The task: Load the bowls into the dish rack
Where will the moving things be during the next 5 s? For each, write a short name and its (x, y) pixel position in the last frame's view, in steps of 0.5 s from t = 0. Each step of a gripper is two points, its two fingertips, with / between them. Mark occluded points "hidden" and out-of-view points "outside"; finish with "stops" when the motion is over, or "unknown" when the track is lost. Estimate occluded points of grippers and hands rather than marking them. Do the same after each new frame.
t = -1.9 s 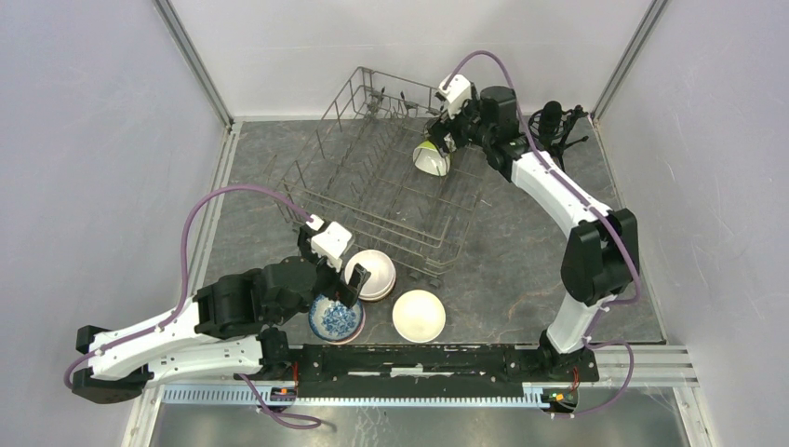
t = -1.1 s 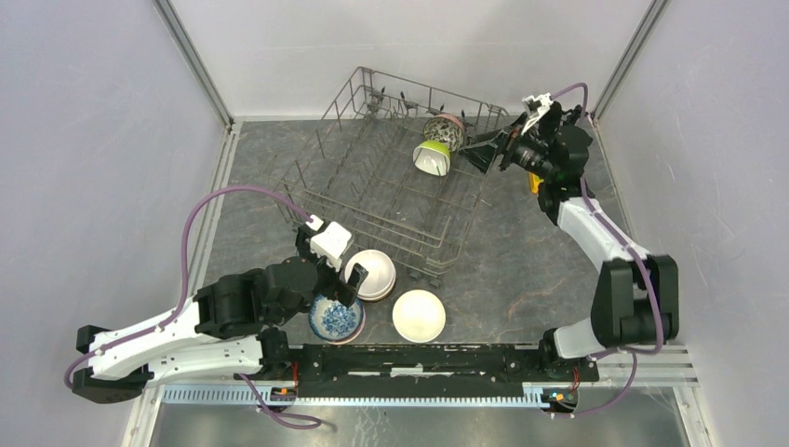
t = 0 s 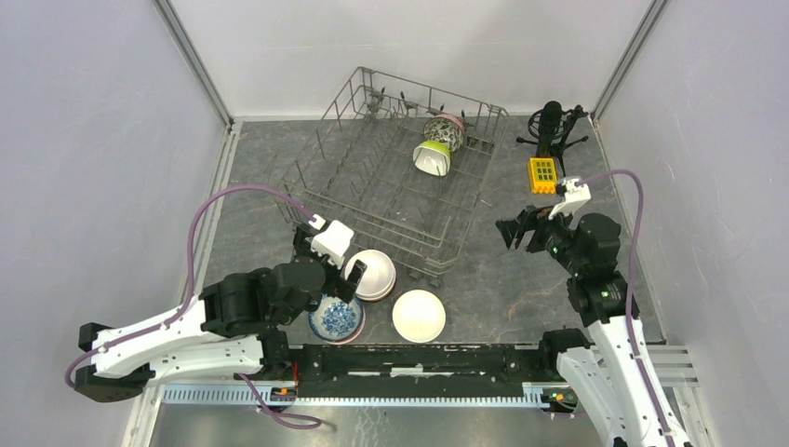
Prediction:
cream bowl with pale blue outside: (418, 316) (418, 316) (418, 316) (418, 316) (419, 317) (425, 323) (430, 320) (432, 306) (432, 265) (424, 200) (416, 162)
robot's right gripper: (497, 220)/(524, 215) (460, 272)/(478, 263) (441, 308)/(458, 297) (437, 314)/(449, 307) (437, 311)/(446, 306) (443, 310)/(443, 310) (447, 305)/(447, 305) (445, 284)/(445, 284) (452, 240)/(452, 240) (451, 174)/(451, 174) (446, 134)/(446, 134)

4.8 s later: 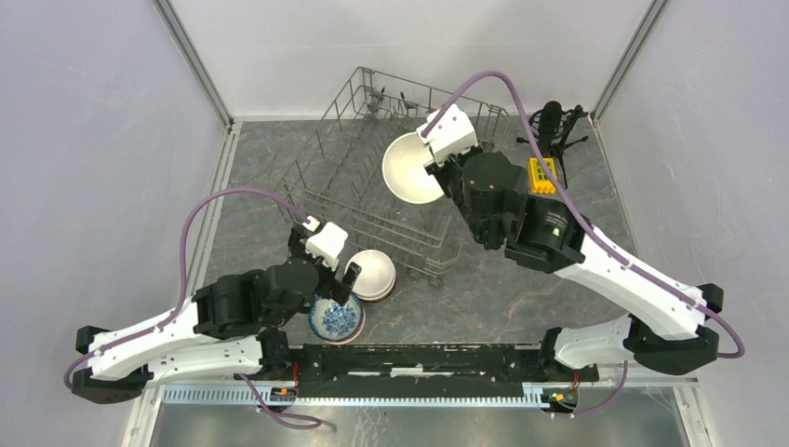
cream bowl with pale blue outside: (415, 168) (418, 151) (425, 142) (431, 144) (431, 149) stops
robot's right gripper: (448, 143)/(448, 143) (444, 124)/(444, 124) (450, 122)/(450, 122) (447, 124)/(447, 124) (440, 132)/(440, 132) (440, 133)/(440, 133) (439, 131)/(439, 131) (432, 134)/(432, 134) (429, 133)/(429, 133) (426, 131)/(426, 131) (422, 132)/(422, 132)

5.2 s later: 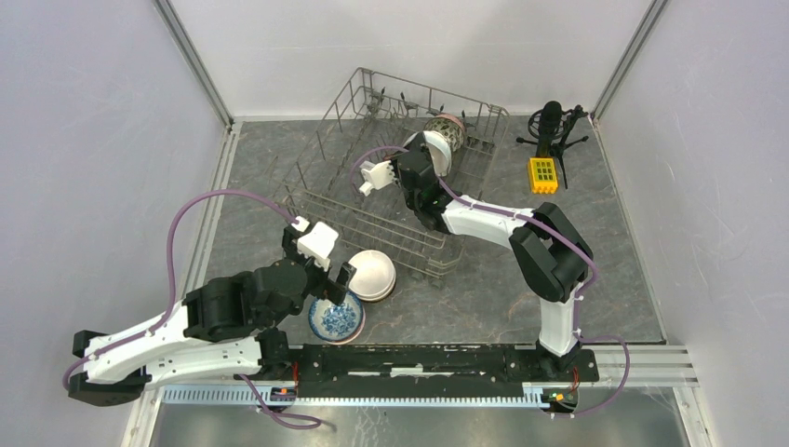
cream bowl with pale blue outside: (430, 152) (430, 152) (430, 157) (429, 158) (425, 168) hidden hidden hidden hidden hidden (422, 179)
robot's right gripper: (421, 133)/(421, 133) (420, 134)/(420, 134) (415, 142)/(414, 138) (414, 150)/(410, 140) (412, 160)/(409, 146) (412, 156)/(411, 140) (412, 156)/(414, 138) (412, 167)/(415, 148) (411, 174)/(417, 151) (409, 171)/(419, 146) (415, 154)/(437, 129)

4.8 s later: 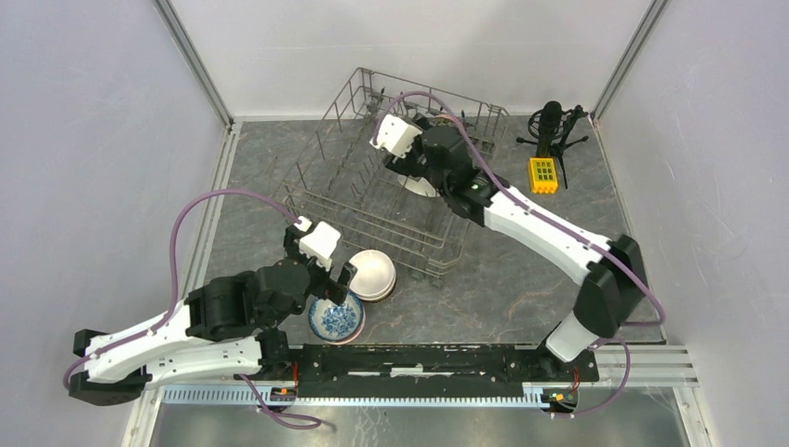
robot's left gripper: (320, 245)/(355, 268) (322, 245)/(357, 268) (325, 246)/(359, 269) (327, 246)/(360, 270) (329, 247)/(362, 271) (337, 255)/(370, 277) (339, 269)/(364, 279) (339, 278)/(353, 282) (345, 280)/(355, 282) (342, 278)/(358, 282) (345, 278)/(350, 279)
robot's right gripper: (409, 152)/(426, 126) (422, 170)/(448, 146) (442, 202)/(467, 179) (463, 230)/(486, 215) (468, 250)/(491, 237) (468, 253)/(488, 240) (469, 260)/(484, 248) (466, 265)/(479, 254) stops

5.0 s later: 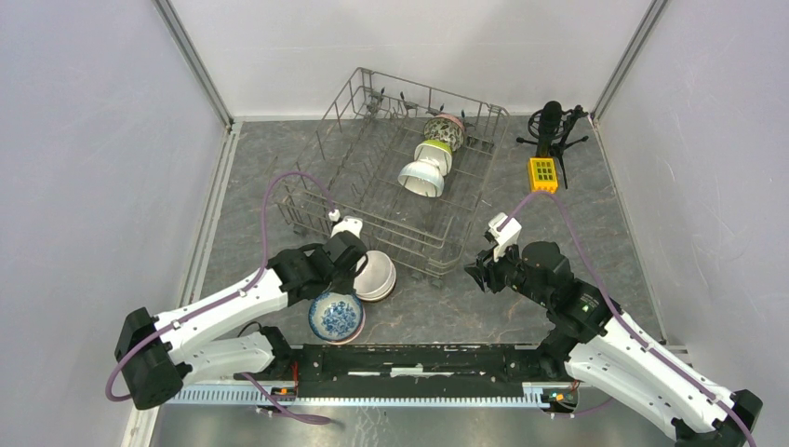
white bowl: (371, 273) (371, 274) (371, 274) (371, 274) (373, 276) (371, 272) (369, 272) (369, 265) (371, 256) (369, 250) (367, 246)
robot's left gripper: (345, 279)/(351, 280) (345, 269)/(345, 269) (335, 270)/(354, 274) (344, 274)/(354, 276) (351, 271)/(351, 271) (349, 265)/(349, 265) (349, 262)/(349, 262) (349, 252)/(349, 252) (351, 242)/(351, 242) (350, 237)/(350, 237) (347, 233)/(347, 233)
robot's right gripper: (465, 266)/(475, 257) (464, 267)/(474, 258) (464, 269)/(474, 259) (464, 269)/(475, 260) (464, 269)/(475, 259) (463, 269)/(478, 255) (443, 273)/(456, 250) (412, 279)/(420, 251) (389, 271)/(399, 247) (380, 259)/(390, 238) (371, 254)/(381, 237)

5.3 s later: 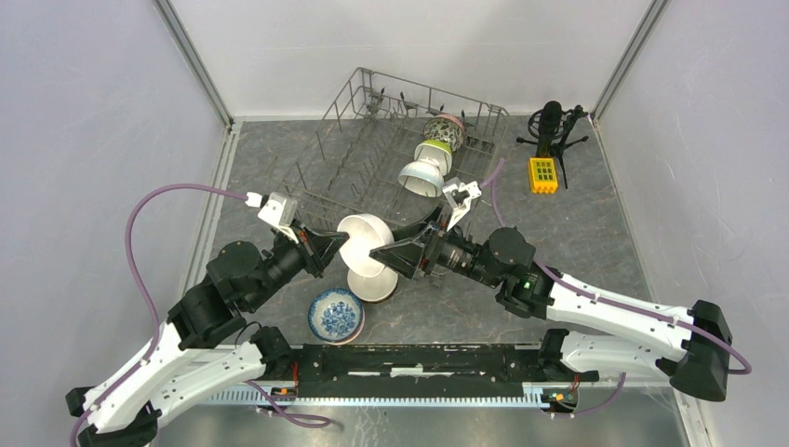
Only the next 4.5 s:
white bowl: (366, 245) (367, 242) (371, 229) (380, 211) (395, 197) (410, 182) (417, 178) (413, 186) (412, 192) (412, 200)
robot's left gripper: (347, 233)/(347, 233) (344, 230)/(353, 233) (333, 227)/(360, 237) (322, 226)/(354, 237) (320, 233)/(355, 245) (319, 240)/(353, 252) stops
robot's right gripper: (371, 250)/(380, 237) (371, 250)/(381, 236) (373, 238)/(386, 222) (388, 204)/(407, 188) (416, 181)/(436, 163) (422, 179)/(436, 159) (414, 188)/(425, 169) (414, 195)/(424, 176) (407, 204)/(416, 185) (408, 208)/(416, 189)

